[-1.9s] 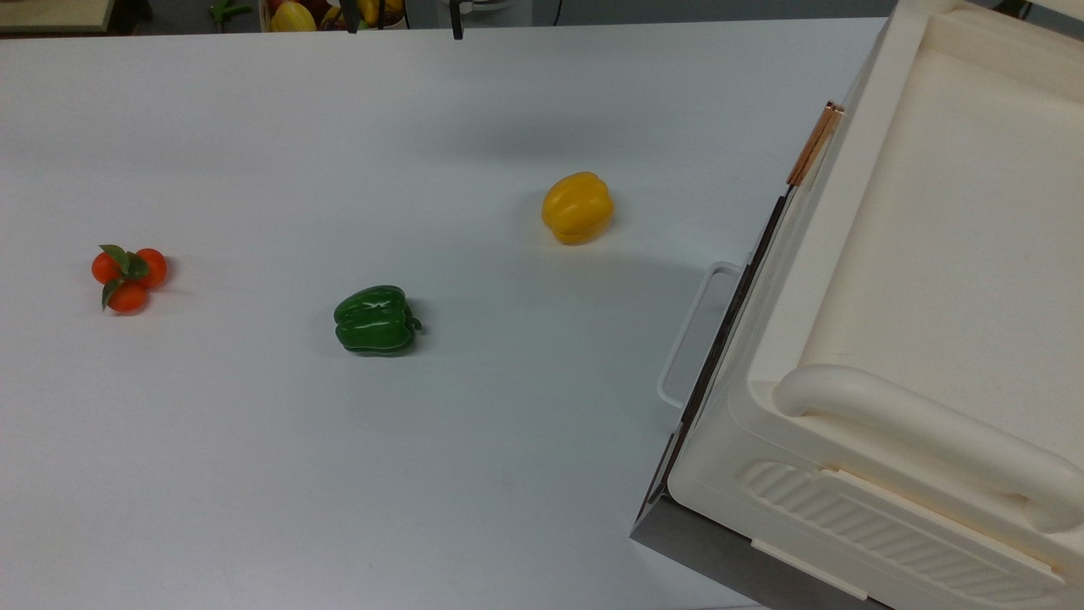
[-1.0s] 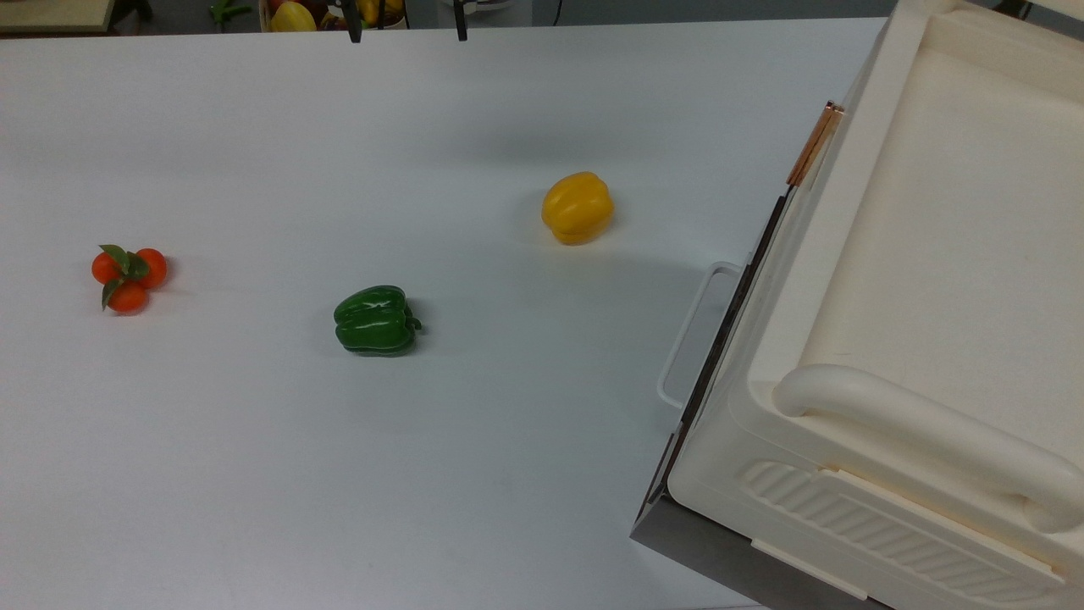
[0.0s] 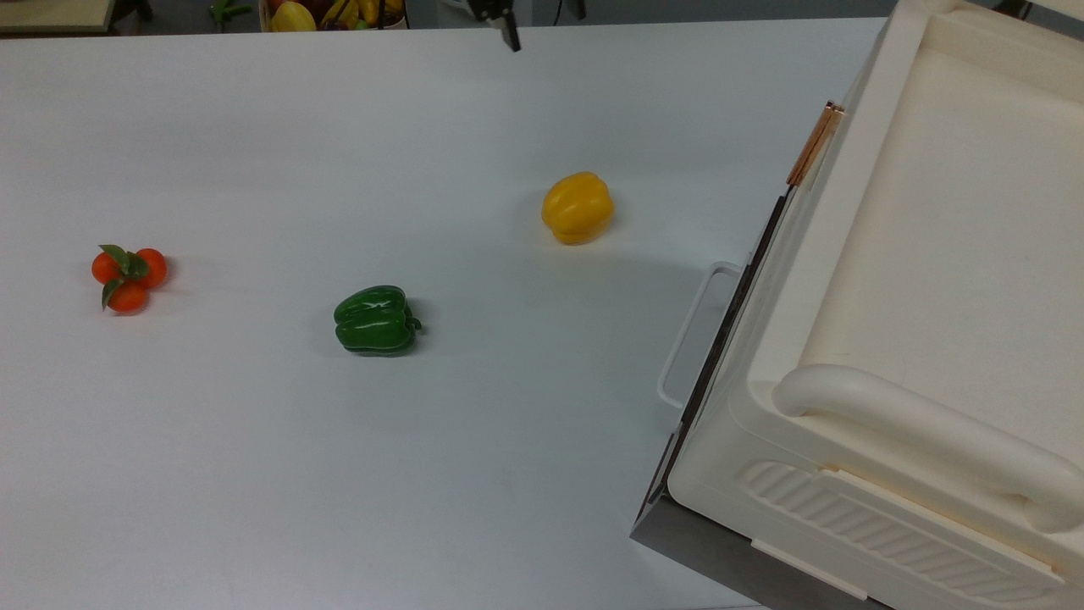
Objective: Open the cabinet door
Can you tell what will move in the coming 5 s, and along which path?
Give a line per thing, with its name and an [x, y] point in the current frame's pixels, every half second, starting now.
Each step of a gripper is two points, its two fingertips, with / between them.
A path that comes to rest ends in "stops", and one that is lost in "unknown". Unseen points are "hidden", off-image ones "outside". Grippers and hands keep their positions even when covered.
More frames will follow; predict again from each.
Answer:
cream cabinet door with copper handle: [788, 246] [788, 246] [788, 246] [788, 246] [788, 246] [789, 246] [793, 247] [788, 246] [751, 247] [717, 247] [662, 260]
gripper: [521, 45]/[581, 15] [622, 31]/[655, 8] [704, 70]/[732, 45] [763, 95]/[783, 72] [798, 113]/[813, 94] [821, 128]/[836, 109] [829, 123]/[836, 114] [824, 122]/[832, 112] [762, 107]/[770, 97] [692, 100]/[701, 92] [555, 124]/[557, 122]

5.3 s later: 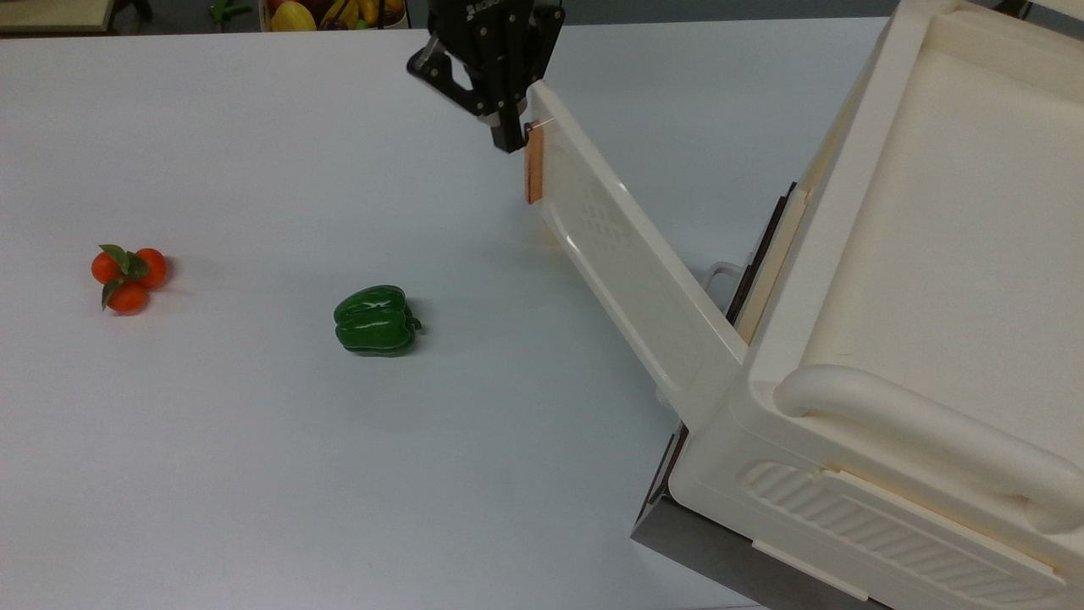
cream cabinet door with copper handle: [628, 268] [623, 269] [623, 269] [623, 269] [623, 269] [613, 277] [589, 297] [568, 317] [565, 321] [570, 316] [572, 312]
gripper: [509, 150]/[514, 147] [473, 185]/[480, 182] [428, 128]/[464, 115] [461, 75]/[553, 33] [460, 111]/[561, 75] [429, 156]/[532, 122] [347, 193]/[459, 169] [302, 176]/[408, 149] [295, 37]/[386, 1] outside outside

